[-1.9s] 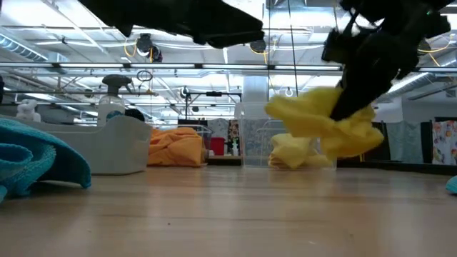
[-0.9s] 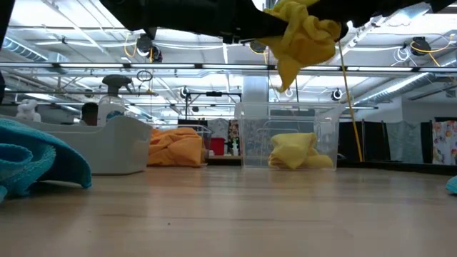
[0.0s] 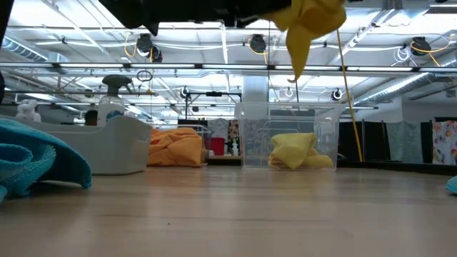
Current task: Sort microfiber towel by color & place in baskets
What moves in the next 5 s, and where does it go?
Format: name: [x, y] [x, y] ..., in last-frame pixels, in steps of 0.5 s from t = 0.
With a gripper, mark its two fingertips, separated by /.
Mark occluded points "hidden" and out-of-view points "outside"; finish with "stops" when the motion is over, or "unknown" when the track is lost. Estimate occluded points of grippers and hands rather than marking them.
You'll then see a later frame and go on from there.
crumpled yellow towel: [307, 16] [306, 7] [299, 10] [291, 18] [282, 37] [277, 60] [274, 80] [272, 98] [271, 117] [269, 125] [268, 126]
folded yellow towel: [298, 152] [298, 152] [298, 152] [298, 152] [298, 152] [298, 152] [297, 152] [296, 152] [295, 153] [286, 153] [289, 151]
clear plastic bin: [289, 136] [289, 136] [289, 136] [289, 136] [289, 136] [289, 136] [288, 136] [287, 136] [286, 136] [277, 134] [276, 130]
robot's left gripper: [292, 0]/outside outside [288, 9]/outside [259, 33]/[267, 26] [250, 47]/[259, 43] [245, 38]/[256, 38] [226, 29]/[239, 36] [231, 27]/[245, 32] [239, 27]/[251, 31] stops
robot's right gripper: outside outside outside outside [279, 22]/[279, 22] [272, 42]/[273, 42] [269, 60]/[270, 60] [265, 91]/[266, 91] [260, 110]/[262, 110] [259, 110]/[264, 109] [264, 99]/[271, 98]

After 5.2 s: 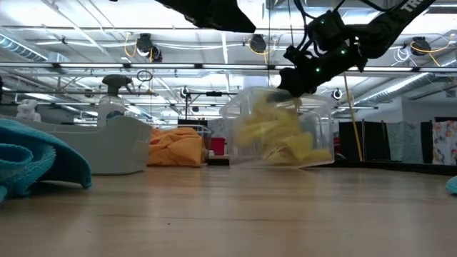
crumpled yellow towel: [267, 126] [268, 131] [269, 131] [276, 132] [287, 134] [287, 137] [286, 138] [280, 138] [274, 139] stops
folded yellow towel: [294, 150] [288, 153] [290, 153] [300, 153] [315, 154] [320, 155] [320, 156] [311, 155] [301, 155] [294, 155] [292, 155]
clear plastic bin: [280, 128] [274, 131] [275, 129] [285, 130] [304, 131] [304, 132] [304, 133] [296, 134] [289, 134] [284, 135] [283, 136]
robot's left gripper: [240, 26]/[253, 29] [244, 32]/[256, 33] [244, 81]/[252, 83] [242, 92]/[251, 96] [239, 94]/[249, 98] [251, 82]/[260, 83] [263, 79]/[271, 77] [258, 99]/[268, 103] [244, 99]/[252, 107] [236, 96]/[245, 104] [235, 92]/[244, 101]
robot's right gripper: [267, 100]/[273, 100] [271, 110]/[279, 113] [270, 109]/[278, 114] [271, 110]/[277, 113] [272, 113]/[280, 120] [277, 114]/[287, 120] [278, 89]/[285, 97] [337, 100]/[342, 100] [360, 106]/[361, 105] [343, 124]/[343, 124] [337, 123]/[337, 123]

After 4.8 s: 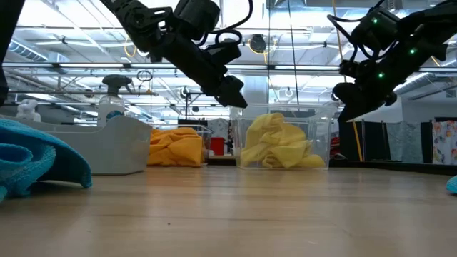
teal towel: [454, 185] [454, 185] [454, 185] [454, 185] [452, 183] [442, 178] [415, 172] [348, 122] [307, 70] [304, 41] [295, 34]
robot's left gripper: [235, 96]/[244, 104] [237, 82]/[245, 90] [252, 74]/[255, 80] [255, 78]/[252, 80] [256, 77]/[252, 79] [256, 77]/[253, 78] [260, 72]/[258, 71] [271, 49]/[267, 41] [277, 33]/[278, 24] [275, 2]/outside outside
robot's right gripper: [339, 122]/[339, 122] [345, 127]/[345, 127] [456, 125]/[455, 128] outside outside outside outside [370, 117]/[369, 117] [312, 55]/[313, 55] [314, 21]/[314, 20] [299, 5]/[298, 4]

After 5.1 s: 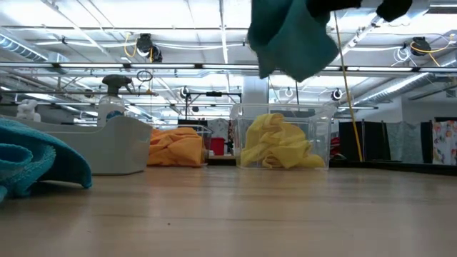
teal towel: [293, 33] [297, 37] [292, 36] [288, 42] [280, 45] [272, 47] [230, 43] [117, 70] [85, 102] [71, 124] [61, 131]
robot's left gripper: outside outside [273, 8]/outside [281, 22]/[283, 14] [281, 23]/[280, 18] [274, 30]/[274, 30] [236, 33]/[235, 33] [128, 59]/[126, 58] [92, 106]/[90, 107] [91, 123]/[84, 126] [89, 109]/[75, 107]
robot's right gripper: [299, 13]/[298, 12] [297, 17]/[296, 16] [289, 8]/[288, 7] [278, 20]/[277, 18] [270, 7]/[268, 5] [282, 27]/[274, 15] [304, 54]/[295, 46] [303, 54]/[299, 51] [302, 52]/[299, 50] stops

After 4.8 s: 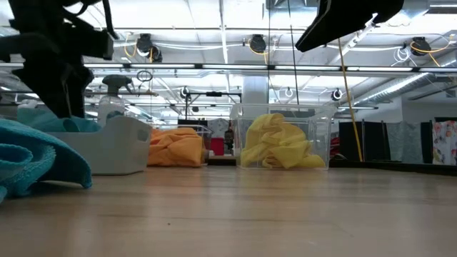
teal towel with white tag: [25, 158] [25, 158] [25, 158] [25, 158] [25, 158] [25, 166] [30, 175] [56, 175] [143, 161] [229, 119] [238, 74]
robot's left gripper: [83, 120]/[70, 120] [79, 115]/[71, 115] [80, 138]/[79, 139] [95, 106]/[87, 107] [34, 71]/outside [6, 144]/outside outside [35, 210]/[19, 213] [128, 174]/[125, 175] [233, 85]/[233, 86] [253, 30]/[253, 31]
robot's right gripper: [300, 49]/[297, 48] [300, 49]/[297, 48] [301, 50]/[298, 49] [303, 51]/[298, 50] [306, 53]/[300, 53] [306, 53]/[301, 54] [306, 53]/[301, 54] [306, 54]/[302, 54] [306, 54]/[302, 54] [293, 41]/[289, 44] [268, 61]/[265, 60]

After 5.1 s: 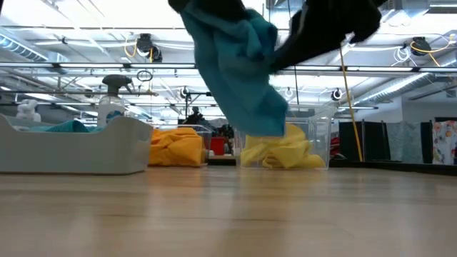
teal towel with white tag: [237, 66] [225, 21] [218, 9] [216, 6] [214, 3] [217, 4] [221, 11] [220, 7] [226, 10] [219, 11] [154, 33]
robot's left gripper: [248, 21]/[248, 22] outside outside outside outside outside outside outside/[189, 0] [225, 7]/[226, 9] [226, 12]/[225, 12] [156, 8]/[155, 8]
robot's right gripper: [272, 68]/[269, 67] [280, 91]/[279, 84] [248, 22]/[249, 21] outside outside outside outside outside outside outside [247, 23]/[255, 16]

